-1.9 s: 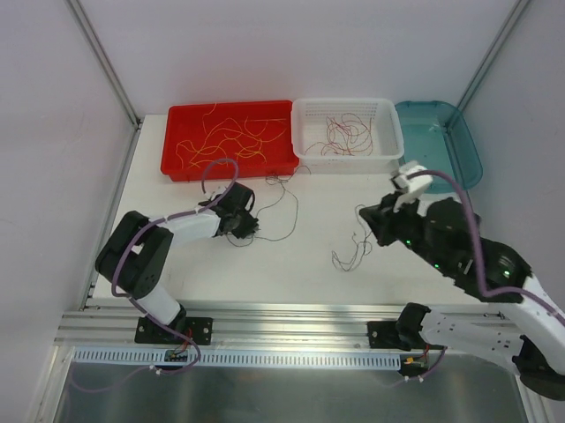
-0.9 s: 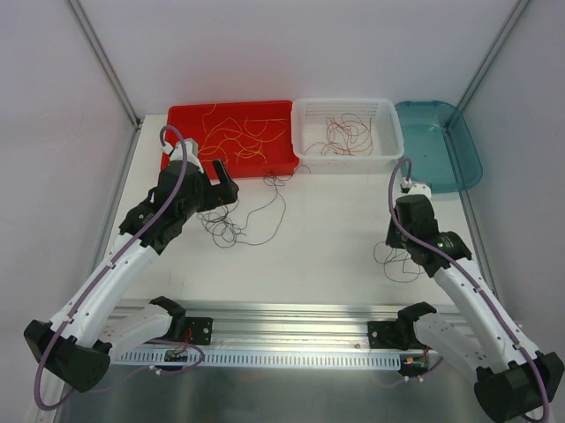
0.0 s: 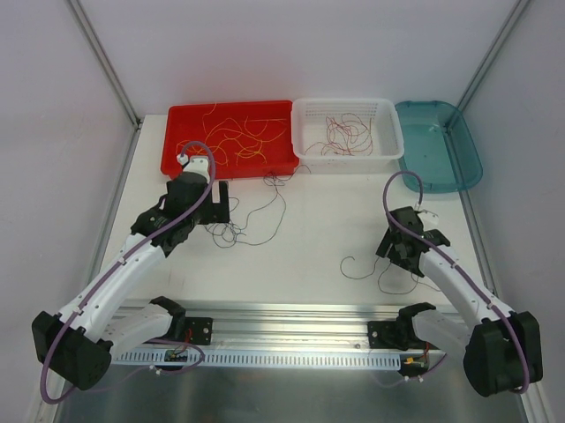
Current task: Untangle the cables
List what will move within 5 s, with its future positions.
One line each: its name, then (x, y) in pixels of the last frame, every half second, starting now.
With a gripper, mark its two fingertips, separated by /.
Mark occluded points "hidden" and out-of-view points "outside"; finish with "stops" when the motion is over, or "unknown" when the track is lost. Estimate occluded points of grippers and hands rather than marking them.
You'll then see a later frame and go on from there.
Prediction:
thin black cable: (387, 275) (390, 268) (395, 253) (408, 211) (421, 169) (426, 148) hidden (433, 145) stops
thin black cable: (270, 201) (270, 201) (270, 201) (270, 201) (270, 201) (270, 201) (270, 201) (270, 201) (282, 215) (298, 235) (299, 236)
thin black cable: (225, 230) (225, 230) (225, 230) (225, 230) (225, 230) (225, 230) (225, 230) (225, 230) (249, 242) (280, 257) (277, 254)
robot's left gripper: (192, 206)/(226, 208) (190, 207)/(224, 209) (190, 208)/(224, 209) (191, 208)/(225, 209) (193, 211)/(226, 213) (196, 214)/(228, 218) (194, 211)/(227, 214) (204, 221)/(235, 222) (242, 226)/(245, 226) (280, 255)/(281, 255) (274, 252)/(275, 251)
robot's right gripper: (387, 255)/(413, 268) (397, 251)/(410, 262) (415, 242)/(415, 242) (459, 161)/(459, 161) (465, 121)/(465, 121) (435, 119)/(452, 135) (419, 114)/(443, 131) (352, 202)/(382, 206) (323, 239)/(352, 234) (328, 241)/(357, 239) (319, 250)/(334, 249)

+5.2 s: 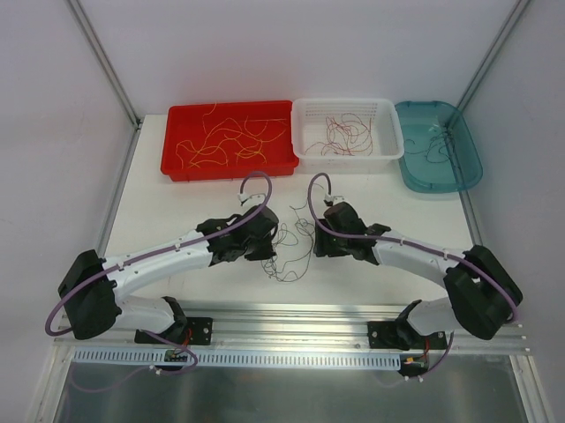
thin black cable: (299, 236) (298, 238) (299, 242) (304, 235) (313, 227) (332, 244) (338, 247) (338, 248) (338, 247) (341, 237) (394, 251)
thin black cable: (275, 253) (275, 253) (274, 255) (259, 250) (247, 240) (285, 243) (300, 244) (301, 244) (301, 242) (272, 230) (209, 222)
robot's left gripper: (272, 253)/(273, 252) (270, 255)/(271, 255) (269, 255)/(270, 255) (240, 252)/(241, 252) (222, 243)/(226, 241) (213, 246)/(241, 236) (261, 246)/(285, 243) (276, 249)/(292, 248) (284, 240)/(290, 239) (235, 223)/(236, 223) (162, 203)/(163, 203)
robot's right gripper: (314, 250)/(328, 249) (300, 233)/(313, 231) (299, 232)/(304, 230) (338, 209)/(338, 209) (385, 201)/(385, 201) (384, 205)/(384, 205) (382, 208)/(382, 208) (382, 212)/(382, 212) (382, 214)/(382, 214) (423, 215)/(423, 215) (469, 216)/(469, 216)

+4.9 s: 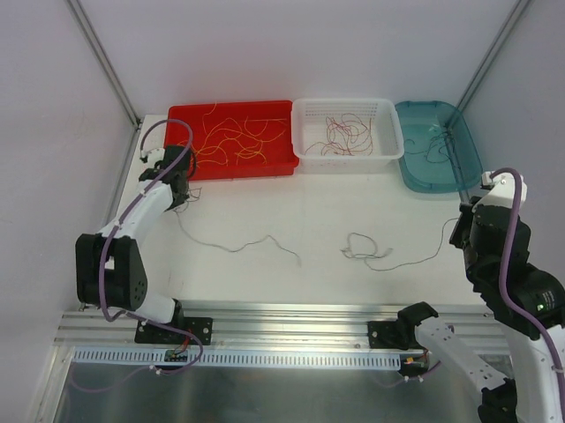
thin black cable: (388, 249) (430, 258) (366, 242) (332, 266) (331, 266) (331, 266) (331, 266) (336, 259) (411, 151) (438, 154) (430, 149)
thin black cable: (210, 224) (203, 212) (214, 230) stops
robot's left gripper: (168, 205)/(169, 205) (158, 203)/(160, 203) (168, 215)/(193, 208) (172, 214)/(202, 206) (174, 214)/(204, 205) stops
robot's right gripper: (468, 216)/(468, 216) (423, 220)/(423, 220) (353, 213)/(353, 213) (325, 226)/(349, 222) (325, 239)/(355, 240) (324, 238)/(353, 242) (345, 237)/(351, 239) (356, 229)/(356, 229) (439, 137)/(439, 137) (486, 112)/(486, 112) (468, 117)/(468, 117)

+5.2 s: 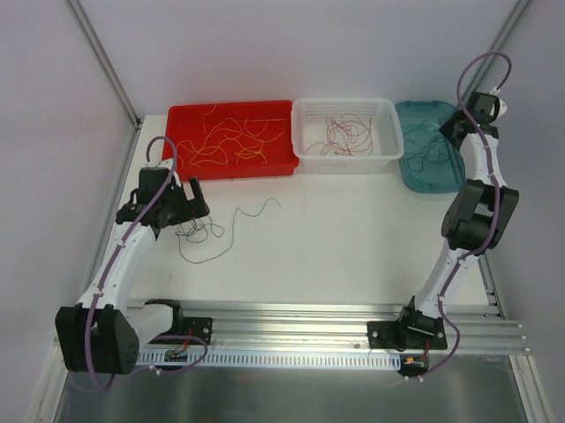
thin black cable: (215, 230) (215, 230) (215, 230) (235, 238) (257, 246) (271, 255) (272, 256) (272, 254) (272, 252) (270, 235) (249, 214)
robot's left gripper: (179, 217)/(208, 209) (184, 219)/(213, 211) (189, 227)/(215, 218) (228, 247)/(251, 243) (306, 251)/(328, 252) (276, 231)/(303, 228) (237, 239)/(264, 232) (238, 241)/(257, 236) (246, 239)/(247, 238) (201, 216)/(202, 216) (159, 206)/(160, 205)
robot's right gripper: (446, 131)/(452, 137) (426, 137)/(447, 157) (359, 201)/(385, 212) (332, 238)/(359, 240) (355, 237)/(383, 241) (344, 244)/(371, 245) (315, 268)/(341, 264) (313, 264)/(334, 263) (323, 264)/(327, 264) (381, 226)/(381, 226) (421, 203)/(421, 203)

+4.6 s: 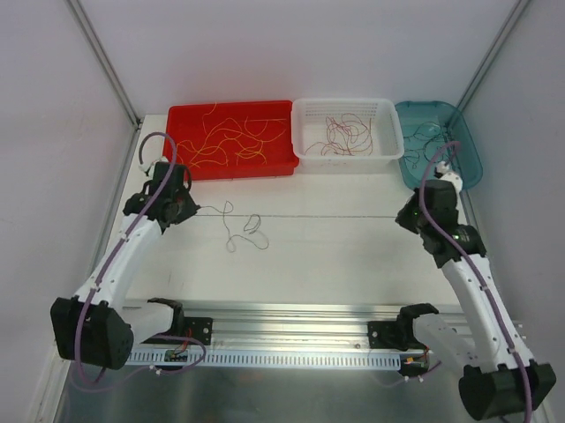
thin black cable: (269, 223) (250, 216) (267, 231) (294, 244) (295, 249) (295, 254) (313, 241) (362, 194) (410, 148) (420, 147) (426, 149)
robot's left gripper: (188, 212)/(189, 212) (162, 206)/(163, 205) (214, 192)/(215, 192) (272, 211)/(273, 211) (270, 240)/(298, 243) (206, 210)/(236, 201) (173, 217)/(206, 209) (167, 217)/(200, 211) (167, 217)/(201, 211) (168, 220)/(202, 214) (169, 224)/(202, 218)
robot's right gripper: (402, 213)/(402, 213) (420, 203)/(420, 203) (380, 225)/(397, 231) (352, 222)/(376, 224) (315, 252)/(342, 245) (296, 242)/(324, 238) (292, 244)/(319, 243) (319, 239)/(319, 239) (424, 140)/(424, 140) (474, 105)/(474, 105) (436, 132)/(460, 143)

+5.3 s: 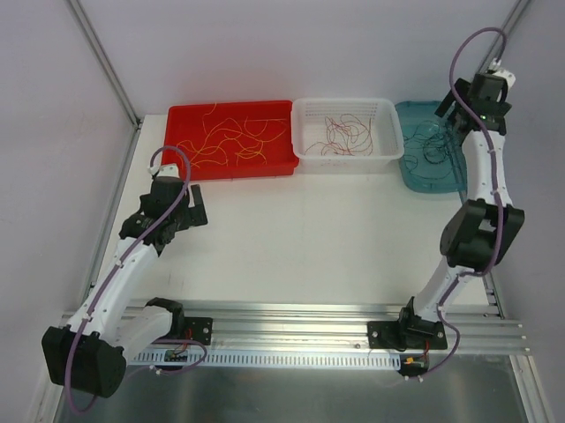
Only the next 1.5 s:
robot's left gripper: (166, 220)/(200, 214) (161, 215)/(195, 208) (104, 235)/(142, 224) (113, 252)/(148, 239)
robot's right gripper: (448, 111)/(476, 126) (481, 159)/(519, 183) (466, 245)/(509, 258) (441, 257)/(481, 267)

